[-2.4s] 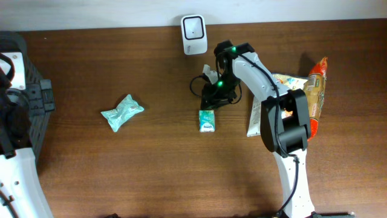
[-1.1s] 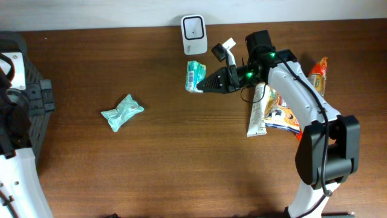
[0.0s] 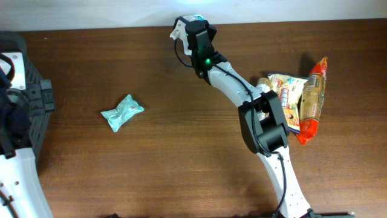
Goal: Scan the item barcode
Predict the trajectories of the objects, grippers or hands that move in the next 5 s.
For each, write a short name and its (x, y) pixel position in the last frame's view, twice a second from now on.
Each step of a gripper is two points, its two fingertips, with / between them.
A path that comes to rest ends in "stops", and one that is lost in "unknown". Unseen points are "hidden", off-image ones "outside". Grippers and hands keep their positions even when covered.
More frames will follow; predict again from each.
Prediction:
small teal tissue pack: (195, 21) hidden (278, 85) (272, 96) stops
mint green wipes pouch: (122, 113) (122, 113) (122, 113) (122, 113) (122, 113) (125, 111) (165, 121) (166, 121) (167, 119) stops
robot's right gripper: (202, 23)/(202, 23) (202, 30)/(202, 30) (282, 92)/(287, 92) (180, 62)/(192, 57) (128, 113)/(137, 105) (140, 115)/(140, 115) (181, 107)/(186, 102) (165, 119)/(168, 117) (165, 115)/(165, 114) (154, 103)/(158, 101) (165, 132)/(174, 128)

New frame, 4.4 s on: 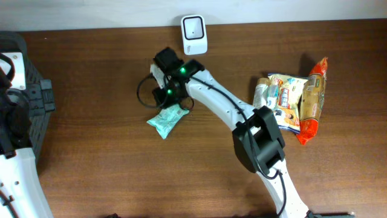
mint green wipes pouch: (167, 120) (167, 118) (167, 116) (167, 118) (185, 96) (195, 61) (193, 30) (193, 8) (200, 13) (208, 23) (250, 58)
robot's right gripper: (157, 107)/(161, 105) (157, 135)/(166, 131) (172, 112)/(183, 106) (171, 107)/(182, 100) (173, 108)/(173, 108) (213, 68)/(214, 68) (202, 33)/(203, 33) (197, 1)/(198, 1) (197, 9)/(197, 9) (206, 6)/(206, 5) (315, 74)/(315, 74)

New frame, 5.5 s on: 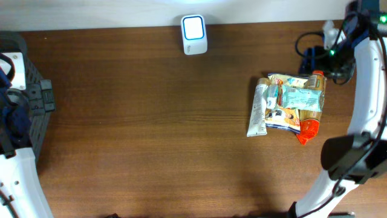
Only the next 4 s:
robot's left gripper: outside/(41, 89) outside/(41, 89) outside/(41, 89) outside/(41, 89) outside/(41, 89) outside/(41, 89) (56, 129)/(97, 125) (87, 139)/(122, 138) (92, 137)/(127, 138)
robot's right gripper: (299, 72)/(322, 74) (262, 77)/(301, 60) (315, 75)/(370, 66) (277, 125)/(313, 121) (264, 135)/(296, 128) stops

